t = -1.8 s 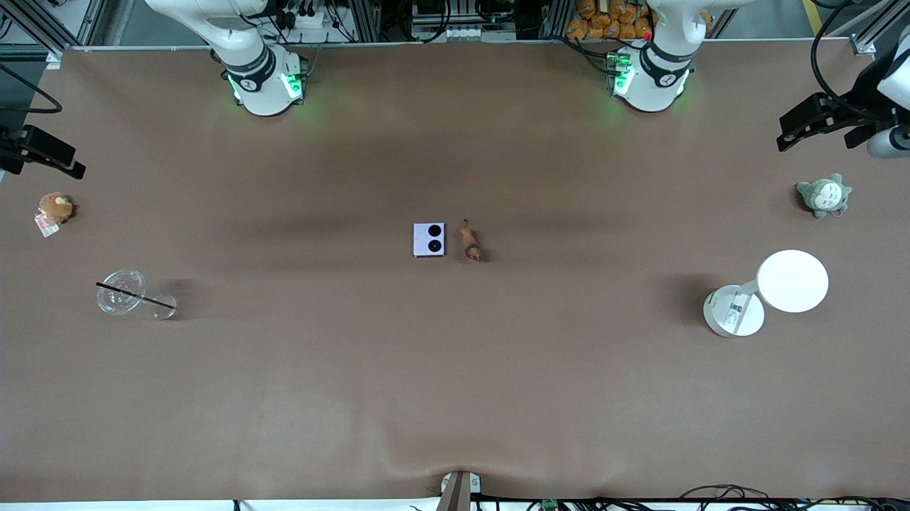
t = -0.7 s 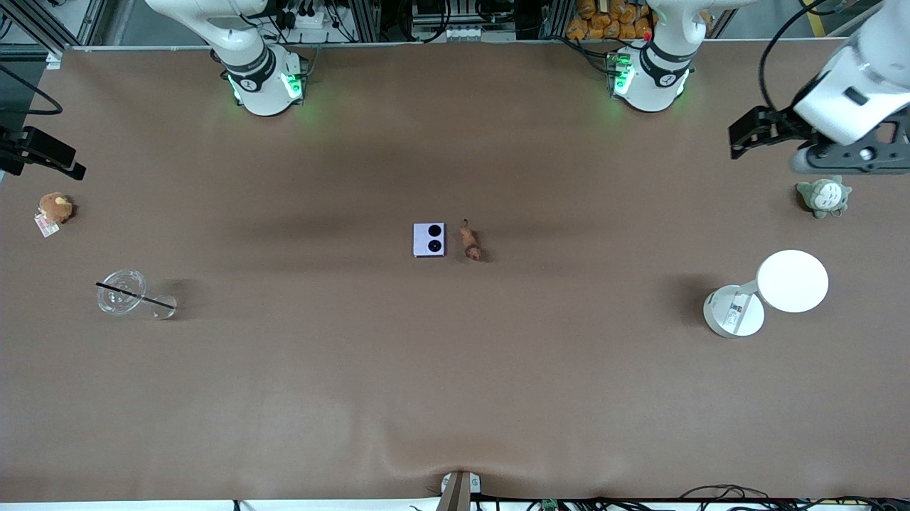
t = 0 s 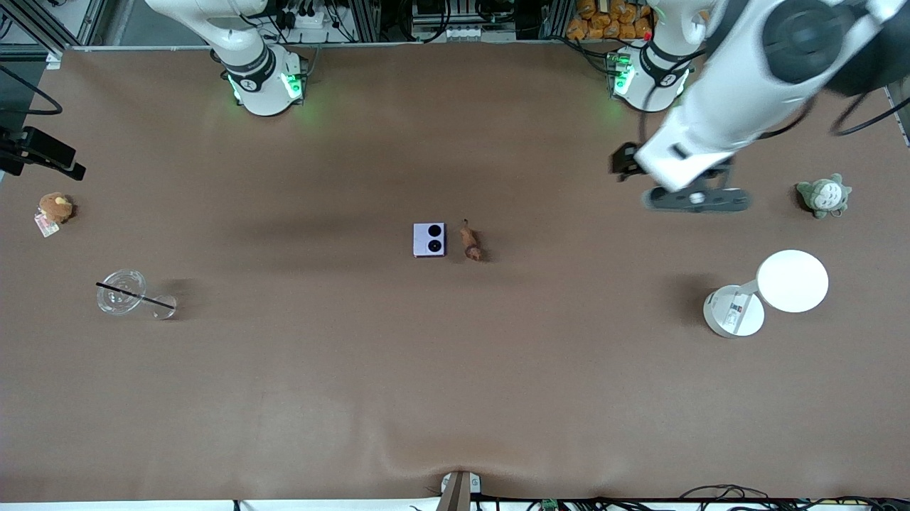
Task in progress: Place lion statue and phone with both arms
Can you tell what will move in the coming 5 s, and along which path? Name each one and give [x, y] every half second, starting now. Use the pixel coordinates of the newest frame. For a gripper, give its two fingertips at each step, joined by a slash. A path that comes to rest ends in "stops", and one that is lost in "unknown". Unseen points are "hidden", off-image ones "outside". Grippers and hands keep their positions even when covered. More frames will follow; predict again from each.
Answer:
brown lion statue: [471, 241] hidden hidden hidden hidden hidden hidden hidden hidden [687, 292] hidden
robot's left gripper: [623, 179]/[678, 181] [529, 227]/[575, 225] [467, 246]/[505, 236] [451, 249]/[486, 237] [465, 252]/[480, 246] [472, 263]/[485, 258] [520, 283]/[536, 280] [588, 289]/[605, 289] [639, 293]/[655, 295] [672, 301]/[688, 304] [674, 307]/[689, 309]
robot's right gripper: [24, 171]/[82, 175] [26, 171]/[83, 175] [26, 171]/[83, 175] [27, 171]/[84, 175] [48, 184]/[105, 186] [52, 191]/[109, 192] [149, 232]/[199, 227] [276, 268]/[318, 263] [385, 248]/[424, 252] [401, 257]/[438, 258] [407, 246]/[443, 243]

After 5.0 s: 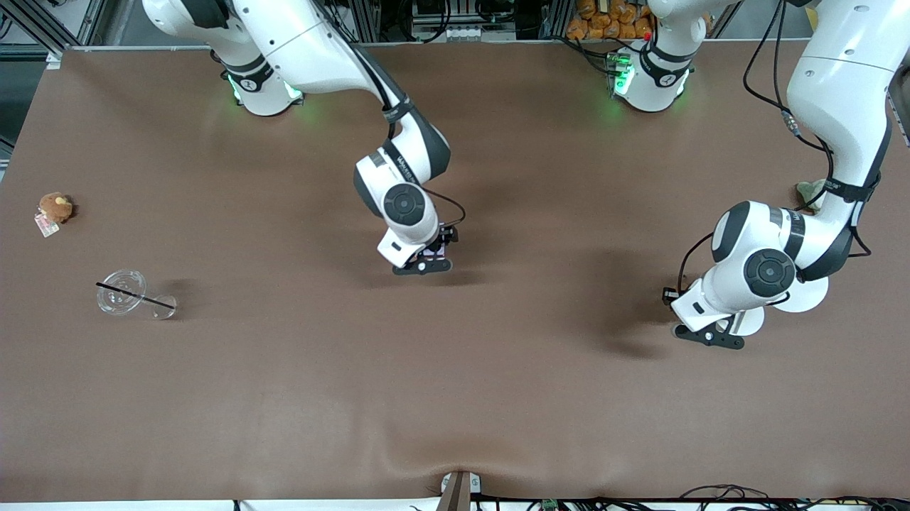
lavender flip phone: [429, 240] [429, 240] [429, 240] [429, 240] [429, 240] [422, 245] [340, 268] [245, 284] [216, 296] [211, 307] [212, 308]
robot's left gripper: [674, 307]/[690, 310] [673, 310]/[688, 313] [667, 312]/[702, 319] [679, 306]/[725, 314] [697, 284]/[750, 292] [694, 251]/[750, 258] [707, 216]/[769, 222] [737, 183]/[801, 184] [744, 139]/[807, 139] [748, 118]/[811, 116] [748, 125]/[811, 124]
robot's right gripper: [409, 245]/[445, 241] [410, 242]/[445, 238] [408, 240]/[443, 237] [408, 238]/[443, 234] [412, 239]/[446, 234] [415, 244]/[445, 239] [332, 272]/[365, 275] [216, 276]/[250, 278] [204, 294]/[236, 296] [194, 305]/[226, 307] [194, 307]/[228, 308]

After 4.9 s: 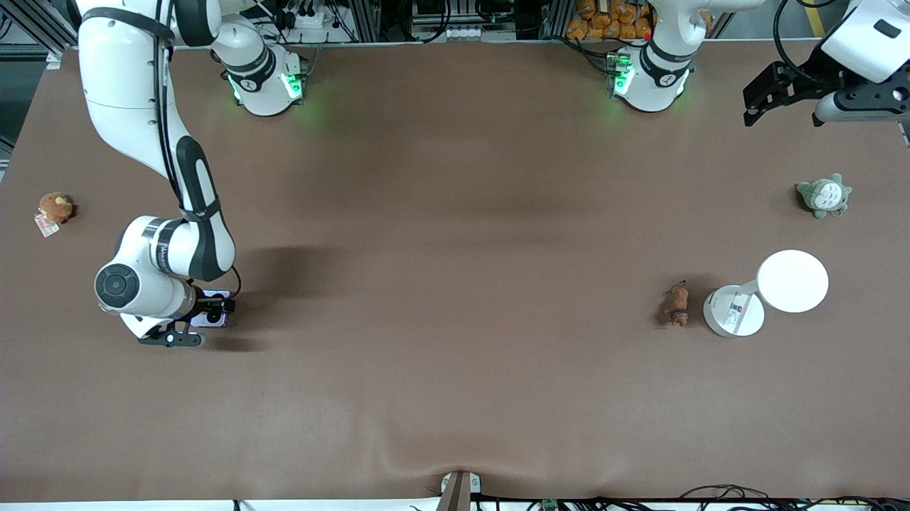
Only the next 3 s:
robot's left gripper: [748, 123]/[811, 122] [744, 133]/[806, 132] [747, 134]/[810, 133] [749, 134]/[812, 132] [750, 134]/[813, 132] [757, 136]/[820, 133] [764, 137]/[827, 133]
robot's right gripper: [194, 307]/[227, 308] [190, 312]/[228, 311] [172, 320]/[214, 319] [117, 284]/[163, 280] [56, 212]/[110, 205] [34, 169]/[91, 167] [35, 165]/[91, 164]

